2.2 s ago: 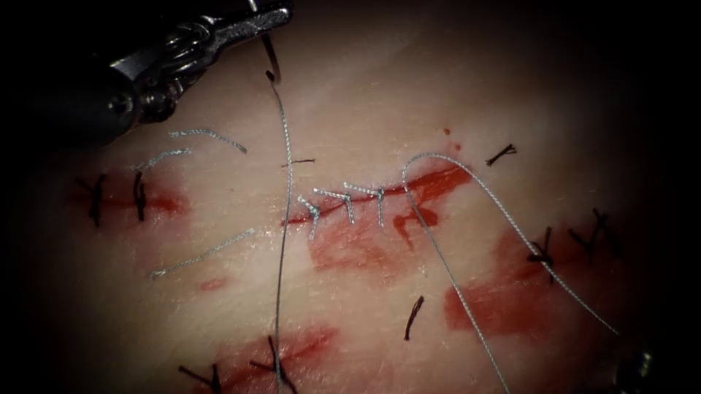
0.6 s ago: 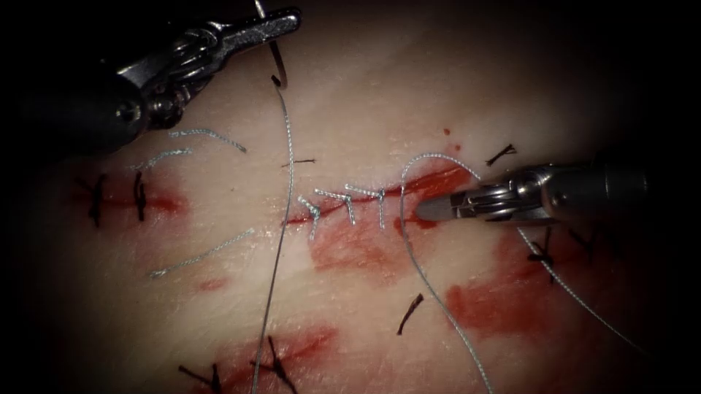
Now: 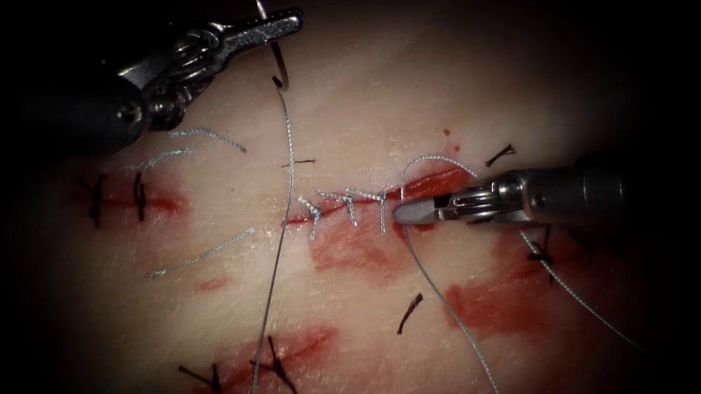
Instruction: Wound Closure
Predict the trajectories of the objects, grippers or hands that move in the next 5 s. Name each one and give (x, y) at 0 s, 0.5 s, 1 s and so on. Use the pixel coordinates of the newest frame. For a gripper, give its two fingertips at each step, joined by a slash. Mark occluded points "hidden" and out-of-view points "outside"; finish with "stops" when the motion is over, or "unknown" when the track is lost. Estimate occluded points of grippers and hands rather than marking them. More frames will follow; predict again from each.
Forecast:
right gripper: (393, 212)/(394, 218) (452, 275)/(455, 280) (511, 337)/(515, 342) (537, 360)/(542, 365) (432, 223)/(434, 229) (416, 211)/(417, 216) (411, 217)/(412, 223) (392, 212)/(393, 217) (402, 217)/(403, 223) (398, 207)/(399, 212) (384, 200)/(386, 206)

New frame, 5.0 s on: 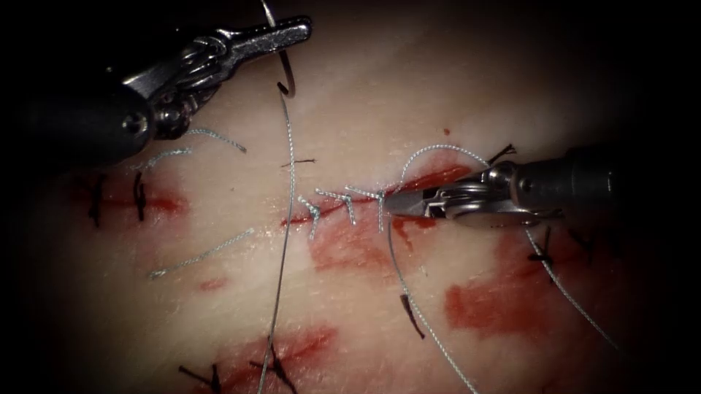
curved suture needle: (282, 48) (282, 48) (282, 50) (283, 50) (283, 50) (284, 51) (285, 52) (286, 52) (297, 66) (315, 88) (343, 109)
long green suture thread: (401, 267) (400, 269) (405, 267) (411, 267) (413, 267) (406, 262) (394, 253) (383, 244) (382, 245) (390, 253) (395, 253)
short green suture scrap: (161, 158) (161, 158) (161, 158) (161, 158) (161, 158) (161, 158) (161, 158) (161, 158) (160, 139) (159, 107) (159, 89)
left gripper: (310, 21)/(310, 31) (311, 22)/(311, 32) (312, 23)/(312, 33) (312, 24)/(312, 34) (313, 24)/(313, 34) (314, 25)/(314, 35) (315, 26)/(315, 36) (316, 28)/(316, 38) (335, 56)/(336, 68) (366, 102)/(368, 118) (397, 150)/(398, 169)
right gripper: (384, 200)/(386, 206) (409, 225)/(410, 231) (479, 340)/(482, 346) outside (434, 228)/(436, 233) (446, 249)/(449, 255) (467, 284)/(470, 290) (488, 320)/(492, 326) (496, 277)/(499, 284) (495, 183)/(497, 189) (479, 132)/(483, 137)

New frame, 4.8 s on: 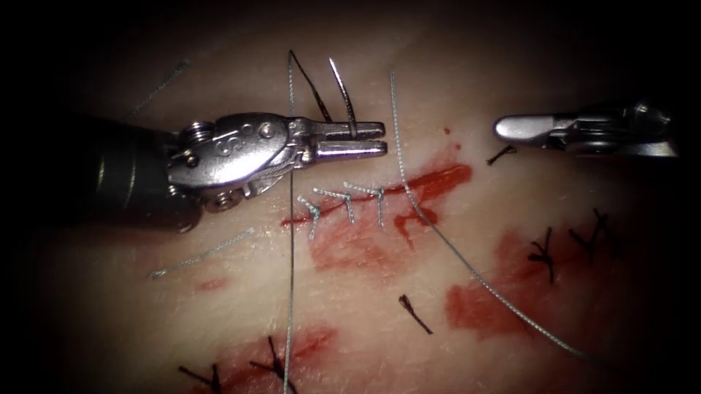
curved suture needle: (326, 101) (367, 121) (407, 142) (386, 148) (398, 148) (418, 144) (443, 137) (466, 124) (474, 95) (466, 88) (462, 88)
long green suture thread: (394, 257) (397, 248) (400, 239) (394, 241) (397, 240) (403, 238) (411, 235) (423, 230) (439, 221) (430, 221) (428, 222)
left gripper: (384, 129)/(387, 148) (417, 182)/(415, 201) (449, 235)/(444, 255) (444, 238)/(441, 258) (452, 240)/(448, 260) (435, 200)/(434, 231) (400, 132)/(406, 182) (368, 95)/(377, 149) (365, 169)/(367, 176) (419, 185)/(419, 192) (414, 193)/(413, 198)
right gripper: (495, 127)/(496, 132) (455, 141)/(464, 143) (414, 154)/(432, 154) (390, 147)/(403, 159) (392, 150)/(397, 156) (407, 141)/(409, 147) (433, 123)/(434, 134) (461, 97)/(461, 112) (491, 49)/(488, 65) (483, 49)/(481, 65) (478, 52)/(476, 69)

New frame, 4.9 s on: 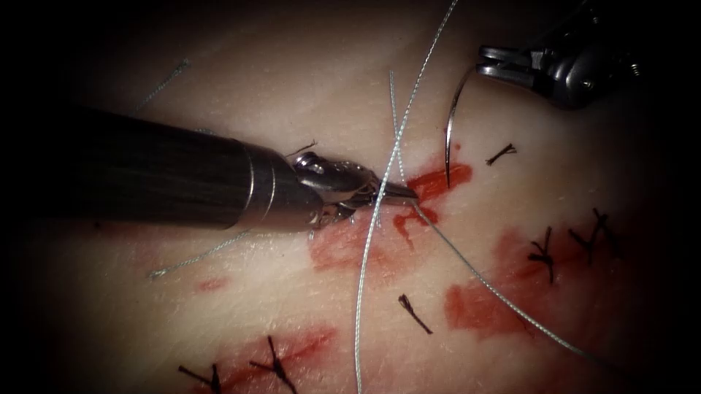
curved suture needle: (463, 88) (455, 90) (434, 89) (429, 91) (420, 109) (405, 112) (399, 120) (403, 129) (402, 138) (398, 140) (395, 138)
long green suture thread: (428, 221) (427, 224) (421, 224) (416, 223) (412, 215) stops
left gripper: (417, 194)/(416, 199) (403, 188)/(402, 195) (401, 188)/(400, 195) (399, 189)/(398, 195) (393, 184)/(391, 191) (391, 186)/(389, 193) stops
right gripper: (480, 51)/(478, 69) (472, 53)/(469, 70) (446, 55)/(441, 72) (438, 62)/(435, 79) (422, 82)/(419, 99) (404, 80)/(402, 97) (397, 86)/(395, 102) (398, 94)/(397, 109) (395, 103)/(394, 118) (389, 107)/(389, 123) (387, 106)/(387, 122)

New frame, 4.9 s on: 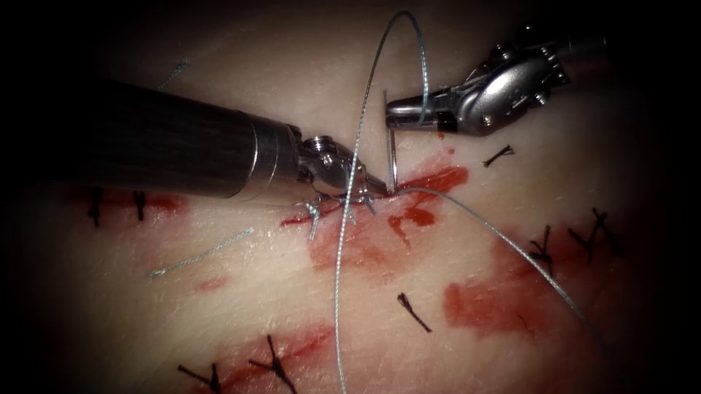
curved suture needle: (395, 139) (395, 136) (398, 131) (400, 130) (400, 127) (399, 120) (398, 114) (396, 111) (398, 109) (401, 106) (403, 100)
long green suture thread: (412, 216) (414, 212) (415, 208) (416, 207) (416, 205) (416, 201) (416, 197) stops
right gripper: (387, 106)/(387, 123) (390, 105)/(390, 121) (390, 98)/(390, 114) (395, 96)/(395, 112) (397, 92)/(397, 107) (396, 85)/(396, 99) (395, 78)/(394, 92) (391, 74)/(391, 88) (394, 72)/(394, 87) (399, 68)/(398, 82) (402, 61)/(400, 75)

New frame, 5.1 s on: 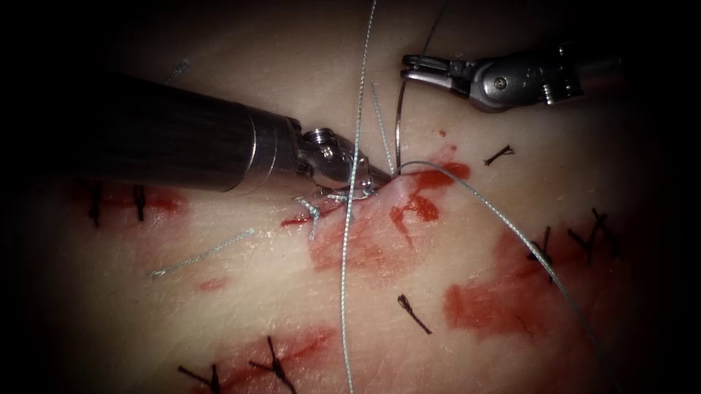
curved suture needle: (403, 98) (404, 98) (405, 91) (405, 83) (405, 84) (405, 97) (398, 107) (396, 113) (399, 108) (397, 115) (395, 118)
right gripper: (403, 59)/(401, 73) (404, 60)/(402, 74) (406, 50)/(403, 64) (408, 40)/(404, 54) (405, 43)/(402, 57) (399, 60)/(398, 74) (390, 69)/(389, 83) (390, 73)/(389, 88) (394, 70)/(392, 84) (391, 79)/(390, 94) (389, 83)/(388, 98)

